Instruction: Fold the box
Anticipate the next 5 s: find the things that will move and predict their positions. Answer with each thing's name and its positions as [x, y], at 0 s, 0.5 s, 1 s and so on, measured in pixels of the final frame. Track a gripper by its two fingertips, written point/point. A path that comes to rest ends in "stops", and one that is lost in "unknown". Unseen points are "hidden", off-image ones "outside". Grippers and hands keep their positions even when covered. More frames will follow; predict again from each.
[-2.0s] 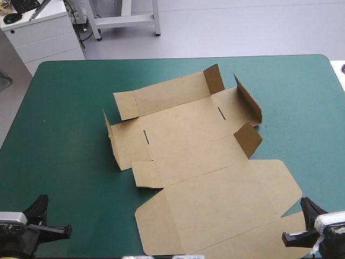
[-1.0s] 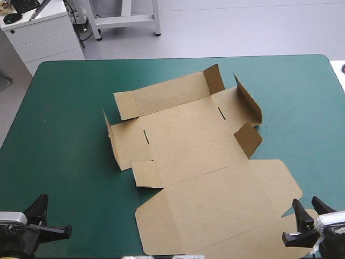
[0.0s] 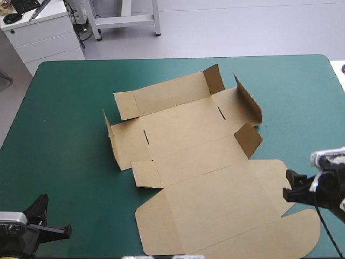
brown cardboard box: [208, 166] [208, 166] [208, 166] [211, 166] [208, 166] [194, 169] [182, 171] stops
left gripper: [42, 195]/[46, 195] [42, 195]/[46, 195] [42, 195]/[46, 195] [42, 195]/[46, 195] [42, 195]/[46, 195] [42, 195]/[46, 195] [42, 195]/[46, 195] [42, 195]/[46, 195] [40, 195]/[48, 195] [26, 194]/[62, 194] [16, 156]/[56, 158]
right gripper: [288, 170]/[318, 172] [258, 137]/[280, 130] [247, 139]/[264, 131] [247, 141]/[252, 137] [236, 124]/[239, 121] [211, 118]/[212, 115] [188, 117]/[189, 114] [183, 117]/[184, 111] [187, 110]/[198, 94] [214, 99]/[238, 90] [239, 133]/[266, 126]

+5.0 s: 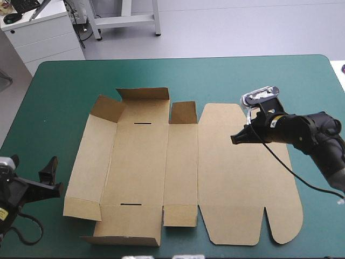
brown cardboard box: [182, 169] [182, 169] [182, 169] [183, 169] [183, 169] [185, 168] [184, 176] [183, 172] [191, 174] [199, 176] [203, 176]
left gripper: [16, 155]/[56, 157] [47, 146]/[78, 147] [58, 156]/[85, 159] [69, 167]/[91, 170] [80, 177]/[98, 181] [82, 176]/[94, 183] [89, 156]/[92, 159] [100, 135]/[102, 138] [123, 132]/[124, 135] [146, 129]/[146, 132] [158, 126]/[158, 129]
right gripper: [239, 134]/[266, 127] [256, 157]/[286, 150] [257, 161]/[287, 154] [258, 165]/[288, 157] [258, 168]/[288, 160] [258, 169]/[288, 161] [266, 174]/[296, 168] [278, 185]/[308, 181] [281, 192]/[312, 189] [284, 200]/[315, 196] [286, 204]/[317, 200]

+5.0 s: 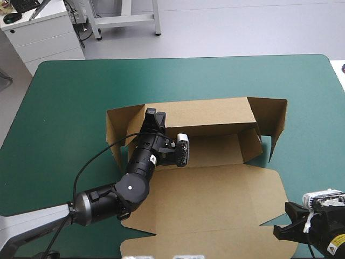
brown cardboard box: [203, 176] [202, 175] [203, 175] [203, 176] [204, 176] [205, 177] [204, 178] [204, 178] [202, 179] [199, 179] [195, 182]
right gripper: [286, 204]/[317, 200] [286, 201]/[316, 197] [273, 185]/[303, 185] [273, 152]/[294, 152] [273, 119]/[285, 120] [273, 90]/[277, 91] [270, 110]/[274, 112] [268, 130]/[271, 132] [255, 140]/[257, 144] [252, 138]/[253, 143] [251, 144]/[252, 149]

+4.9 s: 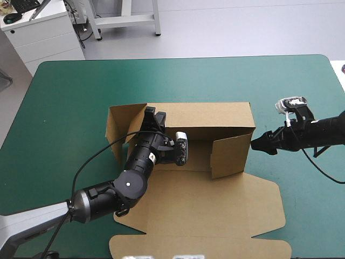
brown cardboard box: [195, 182] [192, 184] [193, 184] [193, 184] [194, 184] [193, 185] [193, 187] [197, 181] [198, 172] [195, 168] [195, 169]
left gripper: [158, 125]/[158, 128] [159, 126]/[159, 129] [161, 127]/[161, 131] [161, 127]/[161, 131] [161, 127]/[161, 131] [160, 126]/[160, 130] [162, 122]/[161, 138] [169, 119]/[165, 144] [170, 131]/[167, 156] [160, 148]/[157, 176] [129, 140]/[131, 168]
right gripper: [251, 142]/[252, 148] [251, 154]/[253, 159] [251, 162]/[253, 167] [246, 159]/[248, 164] [235, 160]/[260, 157] [242, 151]/[250, 150] [244, 148]/[248, 148] [241, 136]/[246, 135] [237, 121]/[241, 120] [233, 115]/[238, 115] [234, 116]/[238, 115]

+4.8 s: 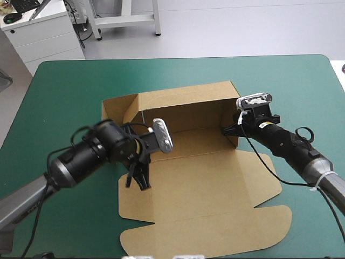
brown cardboard box: [195, 168] [196, 170] [196, 171] [198, 173] [202, 174] [202, 175] [197, 175] stops
left gripper: [140, 146]/[142, 175] [106, 130]/[109, 153] [73, 115]/[77, 131] [56, 107]/[61, 121] stops
right gripper: [233, 115]/[238, 115] [235, 116]/[240, 115] [237, 116]/[242, 115] [240, 117]/[244, 116] [243, 118]/[248, 118] [243, 118]/[254, 118] [238, 111]/[267, 111] [244, 109]/[276, 113] [242, 118]/[274, 123] [243, 127]/[265, 131] [247, 130]/[256, 131]

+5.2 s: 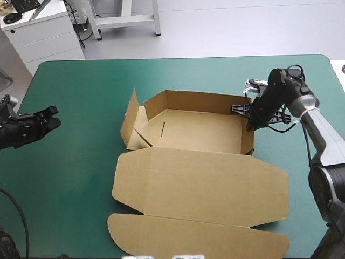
brown cardboard box: [198, 177] [189, 146] [180, 144] [190, 146] [203, 150] [204, 150] [200, 149] [197, 148] [199, 148] [200, 148] [205, 148]
left gripper: [56, 108]/[60, 122] [59, 113]/[62, 123] [81, 119]/[82, 124] [111, 107]/[112, 110] [134, 106]/[135, 110] [146, 106]/[146, 111] [138, 104]/[146, 106] [126, 102]/[146, 99] [130, 103]/[151, 101] [132, 101]/[154, 99] [136, 101]/[144, 101]
right gripper: [248, 129]/[253, 129] [249, 95]/[255, 95] [242, 90]/[250, 91] [242, 93]/[250, 93] [247, 94]/[255, 94] [248, 94]/[255, 94] [241, 90]/[248, 90] [234, 86]/[240, 85] [234, 85]/[240, 85] [235, 85]/[241, 85] [240, 85]/[245, 85]

